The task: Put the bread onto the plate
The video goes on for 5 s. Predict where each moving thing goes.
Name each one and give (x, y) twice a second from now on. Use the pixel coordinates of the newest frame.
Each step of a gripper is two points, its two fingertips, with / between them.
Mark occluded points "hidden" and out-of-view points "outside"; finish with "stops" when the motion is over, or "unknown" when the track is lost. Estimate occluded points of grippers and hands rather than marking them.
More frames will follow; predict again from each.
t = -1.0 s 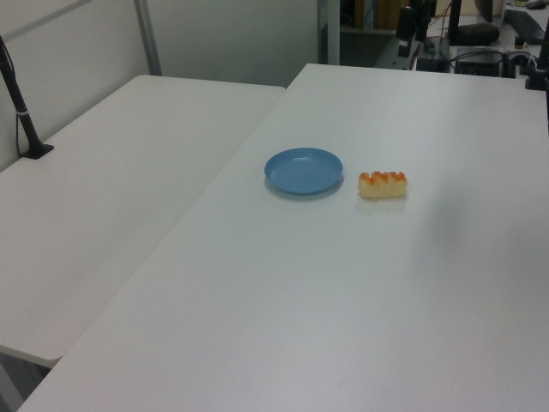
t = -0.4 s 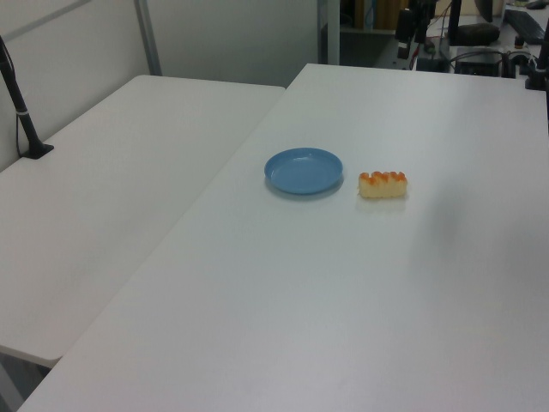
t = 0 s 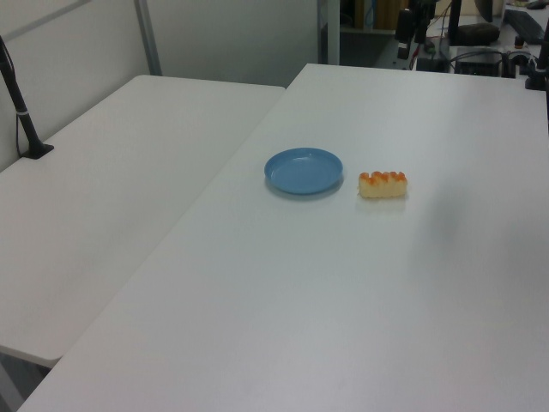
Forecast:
orange-topped bread roll: (383, 185) (383, 185) (383, 185) (383, 185) (383, 185) (383, 185) (383, 186) (372, 169) (347, 146) (322, 152) (306, 166)
gripper: (419, 44)/(403, 59) (418, 45)/(404, 60) (415, 48)/(405, 64) (413, 74)/(408, 92) (387, 135)/(387, 156) (383, 161)/(385, 182) (384, 175)/(388, 196) (383, 179)/(383, 189) (353, 137)/(348, 145) (320, 156)/(314, 163) (312, 160)/(301, 173)

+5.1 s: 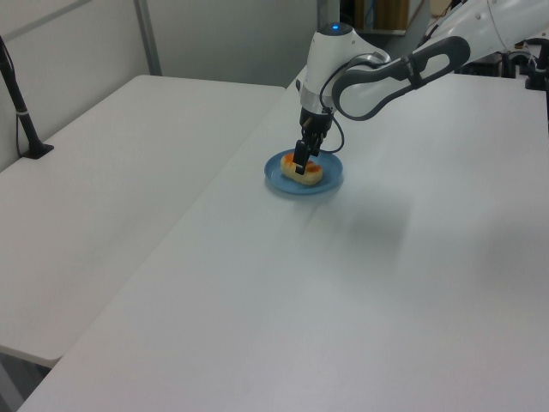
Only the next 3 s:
gripper: (314, 157)/(301, 173) (315, 143)/(300, 161) (373, 72)/(350, 87) (414, 42)/(391, 58) (412, 49)/(397, 67) (412, 48)/(397, 66) (418, 37)/(402, 50)

